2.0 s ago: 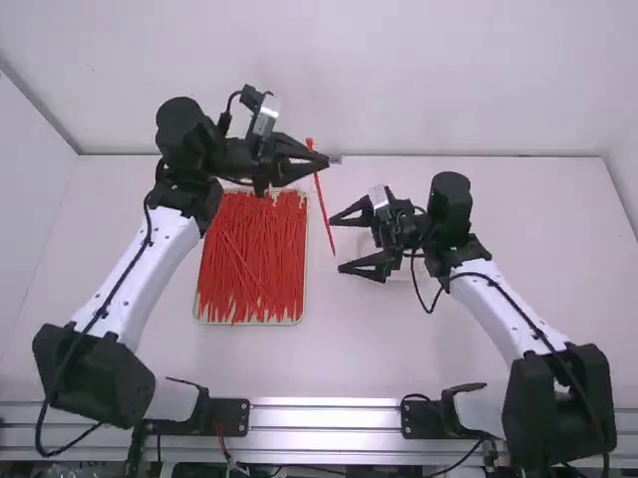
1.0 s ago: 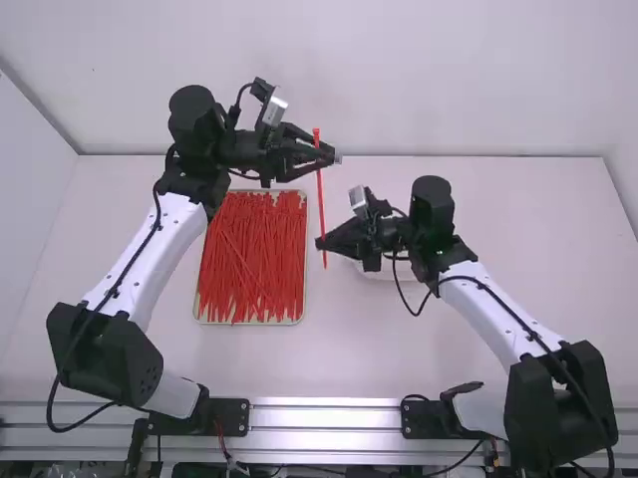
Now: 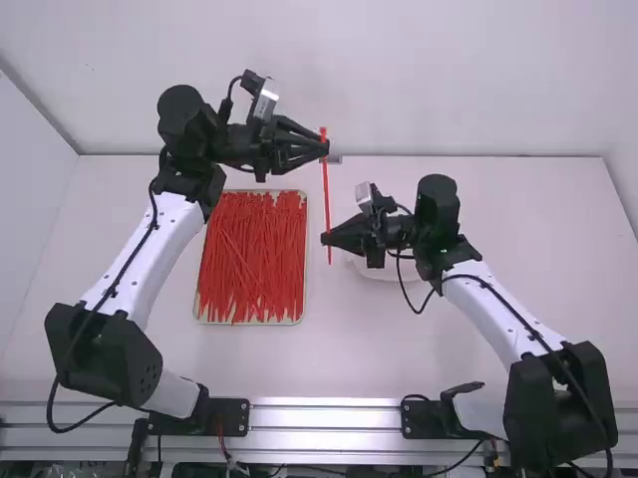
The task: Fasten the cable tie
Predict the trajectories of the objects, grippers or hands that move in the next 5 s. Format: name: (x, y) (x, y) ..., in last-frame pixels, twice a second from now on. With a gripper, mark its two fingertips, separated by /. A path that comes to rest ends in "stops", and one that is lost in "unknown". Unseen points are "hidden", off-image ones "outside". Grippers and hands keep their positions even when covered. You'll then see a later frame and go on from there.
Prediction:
red cable tie: (327, 195) (327, 194) (327, 195) (326, 196) (315, 199) (308, 204) (309, 209) (310, 217) (311, 221) stops
robot's left gripper: (327, 143)/(327, 148) (327, 139)/(327, 144) (329, 138)/(329, 141) (331, 141)/(331, 141) (311, 140)/(311, 140) (311, 147)/(311, 147) (310, 147)/(310, 147) (309, 151)/(309, 151) (301, 153)/(301, 153) (303, 155)/(303, 155) (303, 159)/(303, 159)
robot's right gripper: (322, 238)/(322, 238) (322, 237)/(322, 237) (321, 236)/(321, 236) (318, 238)/(318, 236) (329, 249)/(332, 208) (335, 235)/(343, 196) (332, 236)/(340, 189) (345, 257)/(342, 204) (331, 268)/(326, 227) (319, 277)/(313, 243) (313, 271)/(311, 263)

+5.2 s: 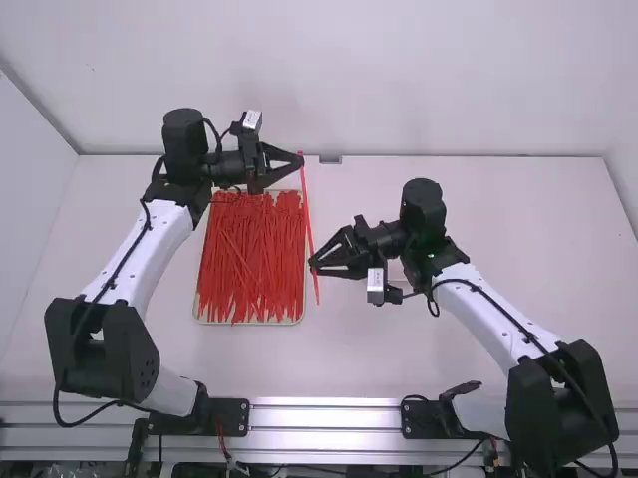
red cable tie: (309, 227) (309, 225) (308, 222) (308, 221) (306, 217) (305, 210) (305, 200) (309, 177) (298, 189) stops
robot's left gripper: (304, 161)/(304, 161) (303, 160)/(303, 160) (303, 160)/(303, 160) (303, 160)/(303, 160) (303, 160)/(303, 160) (303, 161)/(303, 161) (303, 157)/(303, 157) (303, 141)/(303, 141) (304, 162)/(304, 162) (303, 165)/(303, 165) (300, 167)/(300, 167)
robot's right gripper: (312, 270)/(311, 264) (312, 269)/(312, 267) (311, 270)/(311, 270) (311, 267)/(311, 267) (307, 260)/(307, 260) (306, 257)/(306, 257) (299, 239)/(299, 239) (311, 193)/(311, 193) (292, 204)/(292, 204) (291, 207)/(291, 207) (295, 202)/(295, 202)

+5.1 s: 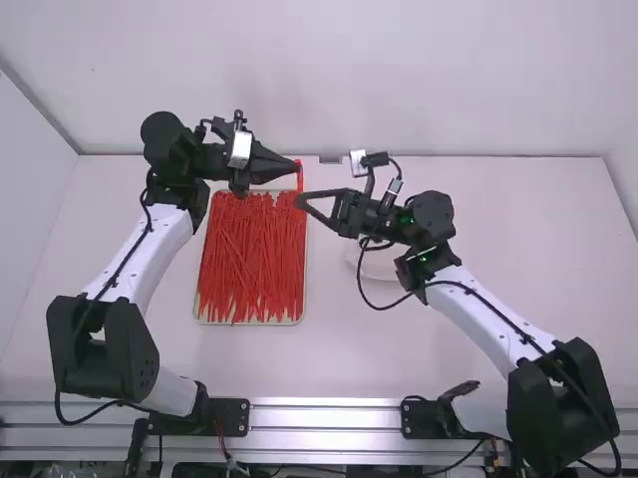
robot's left gripper: (300, 167)/(300, 167) (300, 165)/(300, 165) (300, 165)/(300, 165) (300, 166)/(300, 166) (302, 166)/(302, 166) (303, 165)/(303, 165) (303, 166)/(303, 166) (303, 166)/(303, 166) (303, 171)/(303, 171) (306, 172)/(306, 172) (307, 180)/(307, 180)
robot's right gripper: (298, 199)/(298, 199) (294, 198)/(294, 198) (295, 196)/(295, 196) (296, 194)/(296, 194) (296, 193)/(296, 193) (296, 193)/(296, 193) (296, 195)/(296, 195) (296, 193)/(296, 193) (300, 187)/(300, 187) stops

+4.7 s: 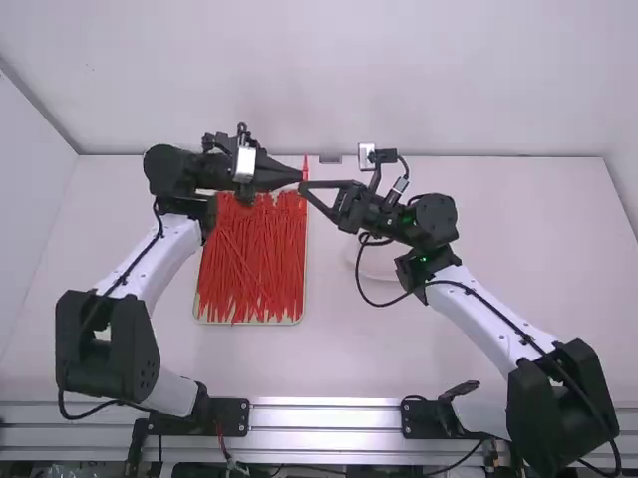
red cable tie: (304, 183) (304, 183) (305, 186) (303, 188) (301, 192) (306, 199) (309, 205) (315, 216) (322, 216) (329, 215) (322, 200)
robot's left gripper: (307, 176)/(307, 176) (307, 181)/(307, 181) (309, 187)/(309, 187) (304, 186)/(304, 186) (302, 188)/(302, 188) (311, 200)/(311, 200) (313, 201)/(313, 201) (317, 223)/(317, 223) (315, 249)/(315, 249) (315, 254)/(315, 254) (307, 242)/(307, 242)
robot's right gripper: (302, 186)/(302, 186) (304, 186)/(304, 186) (305, 186)/(305, 186) (312, 182)/(313, 181) (317, 178)/(318, 176) (310, 181)/(310, 179) (310, 181)/(310, 181) (320, 181)/(320, 181) (342, 171)/(342, 171) (348, 167)/(347, 164) (361, 171)/(358, 164)

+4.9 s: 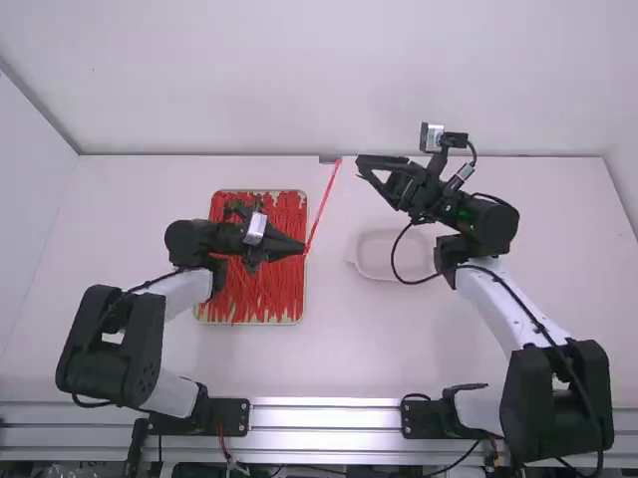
red cable tie: (322, 207) (323, 172) (323, 160) (325, 158) (327, 157) (345, 158) (362, 161) (373, 172) (383, 182) (390, 188) (394, 193)
robot's left gripper: (308, 250)/(308, 250) (307, 219)/(307, 219) (307, 209)/(307, 209) (309, 210)/(309, 210) (311, 210)/(311, 210) (293, 161)/(289, 202) (281, 181)/(281, 180) (279, 204)/(285, 197) (273, 216)/(286, 209) (270, 219)/(285, 211) (268, 224)/(285, 214)
robot's right gripper: (362, 167)/(358, 160) (346, 198)/(341, 188) (325, 203)/(324, 195) (306, 203)/(306, 193) (306, 195)/(306, 195) (320, 192)/(320, 192) (349, 187)/(349, 187) (365, 196)/(365, 196) (373, 206)/(373, 206) (376, 208)/(376, 208) (381, 213)/(381, 213)

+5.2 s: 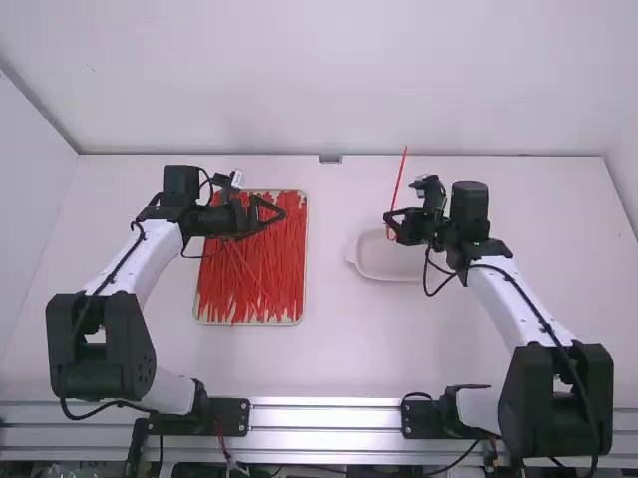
red cable tie: (397, 196) (396, 209) (395, 221) (394, 234) (395, 240) (399, 242) (402, 243) (404, 244) stops
robot's right gripper: (384, 216)/(384, 216) (383, 223)/(383, 223) (393, 236)/(393, 236) (384, 240)/(398, 240) (372, 235)/(409, 235) (370, 212)/(409, 213) (363, 203)/(403, 200) (365, 199)/(408, 194) (367, 201)/(412, 196) stops

